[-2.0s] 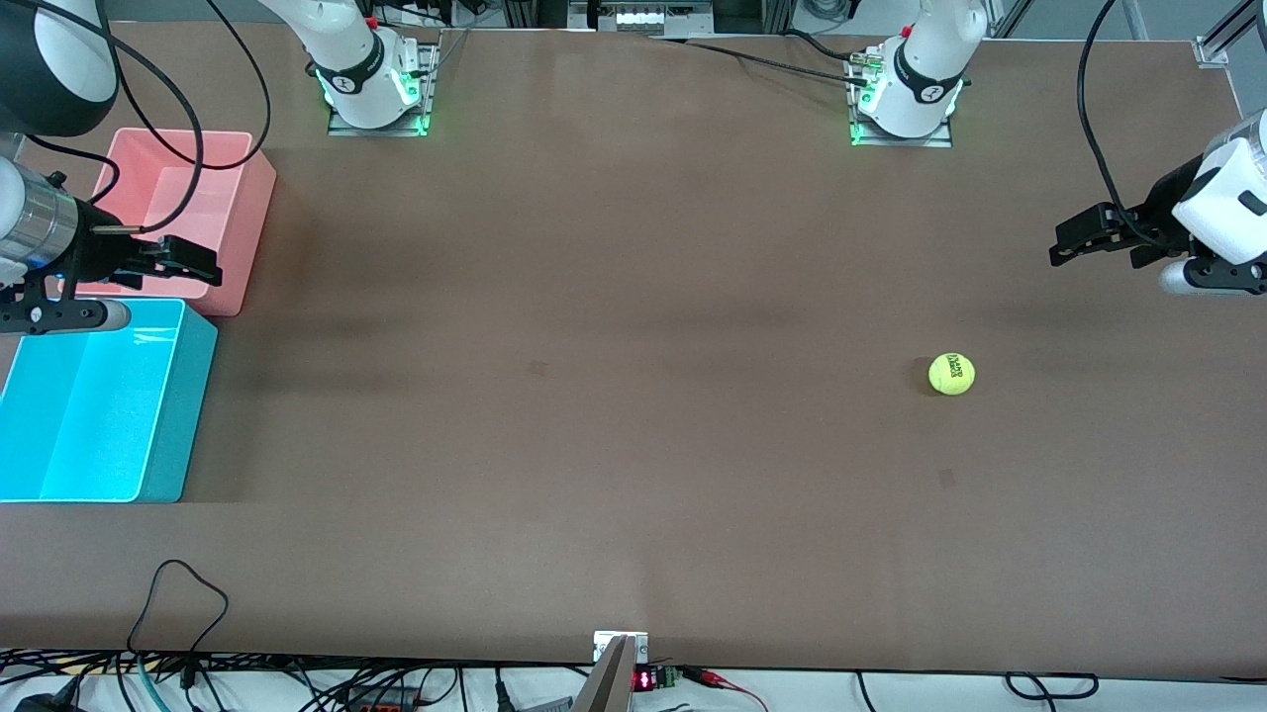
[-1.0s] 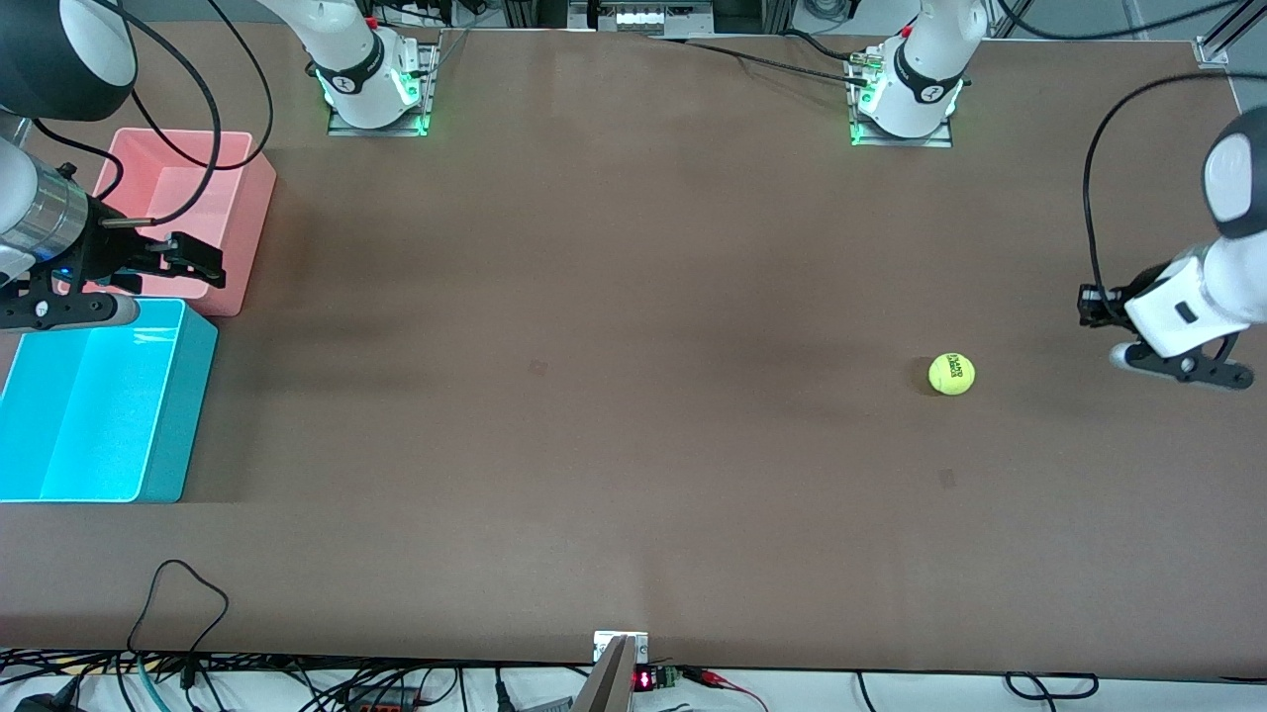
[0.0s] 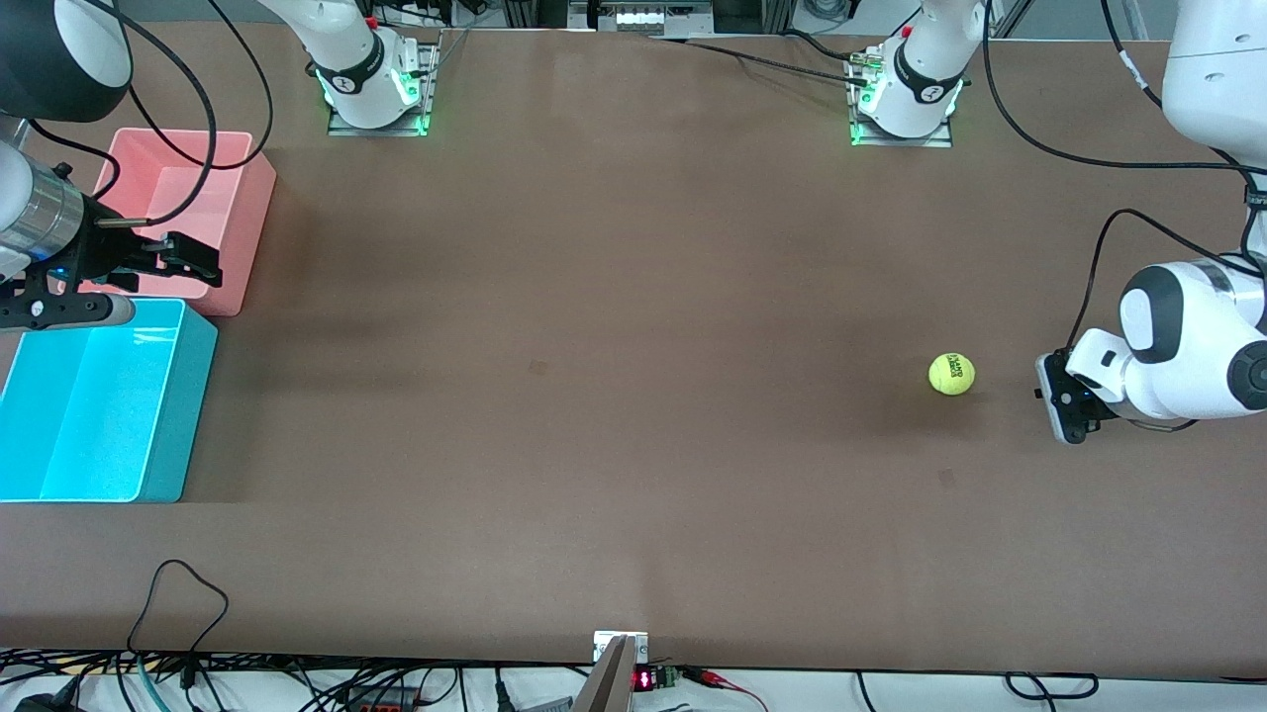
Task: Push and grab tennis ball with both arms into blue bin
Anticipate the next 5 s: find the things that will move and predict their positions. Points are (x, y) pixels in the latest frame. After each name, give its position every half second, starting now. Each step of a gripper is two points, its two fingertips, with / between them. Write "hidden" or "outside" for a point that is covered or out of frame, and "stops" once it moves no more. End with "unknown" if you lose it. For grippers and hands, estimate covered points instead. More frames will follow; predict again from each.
yellow tennis ball: (952, 374) (952, 374) (952, 374) (850, 360) (721, 338) (606, 315) (521, 293) (457, 274) (416, 259) (399, 257) (402, 262)
robot's left gripper: (1040, 393)/(1040, 393) (1023, 391)/(1023, 392) (1017, 388)/(1017, 389) (886, 375)/(886, 375) (929, 386)/(929, 387) (994, 399)/(994, 400) (1003, 390)/(1004, 390) (1020, 379)/(1022, 381) (1037, 359)/(1082, 378) (1088, 336)/(1170, 343) (1079, 287)/(1159, 292)
robot's right gripper: (140, 285)/(216, 280) (139, 285)/(215, 280) (139, 284)/(214, 279) (137, 284)/(213, 279) (137, 284)/(212, 279) (140, 283)/(215, 279) (198, 267)/(266, 258) (267, 252)/(324, 242) (314, 232)/(365, 222) (344, 243)/(391, 231) (351, 249)/(397, 237)

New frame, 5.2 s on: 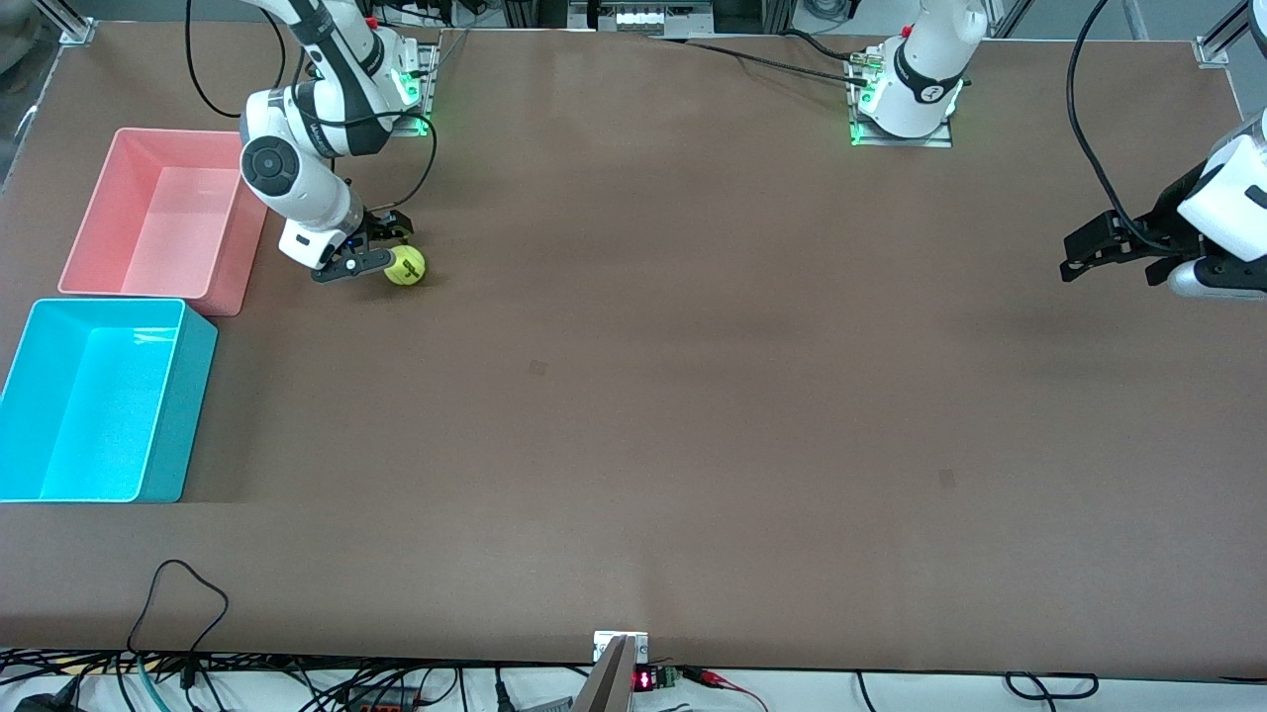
yellow tennis ball: (404, 265) (414, 263) (416, 262) (417, 262) (418, 261) (418, 261) (418, 261) (418, 261) (418, 261) (346, 286) (251, 319)
robot's right gripper: (354, 254)/(401, 240) (377, 260)/(425, 243) (397, 269)/(444, 252) (403, 273)/(449, 256) (388, 275)/(433, 257) (386, 268)/(431, 249) (392, 273)/(436, 254) (393, 273)/(437, 255) (402, 272)/(433, 259) (398, 289)/(429, 276) (284, 335)/(322, 327)

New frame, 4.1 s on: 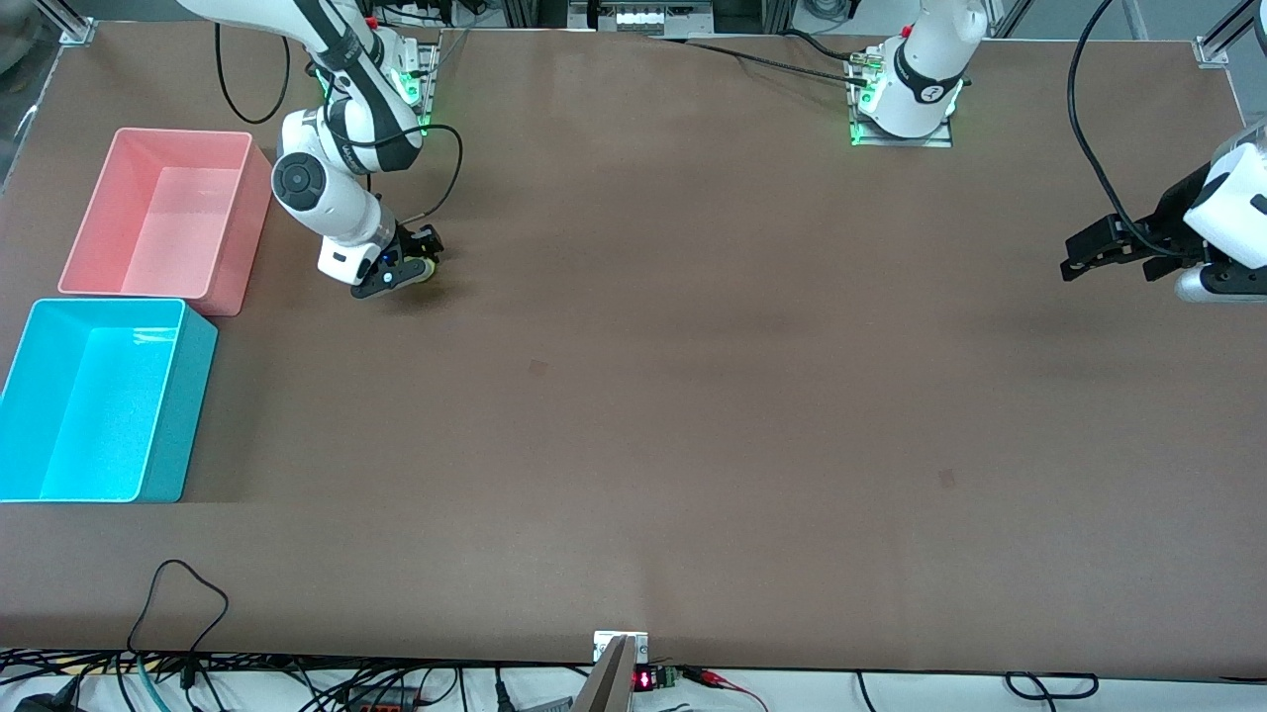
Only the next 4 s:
yellow tennis ball: (418, 261) (322, 294) (227, 328) (168, 345) (153, 344) (139, 342) stops
robot's right gripper: (402, 272)/(433, 259) (384, 299)/(416, 287) (241, 340)/(282, 333) (111, 358)/(154, 350) (93, 346)/(133, 339) (130, 348)/(166, 341) (103, 357)/(157, 347) (34, 359)/(107, 340) (103, 278)/(180, 261)

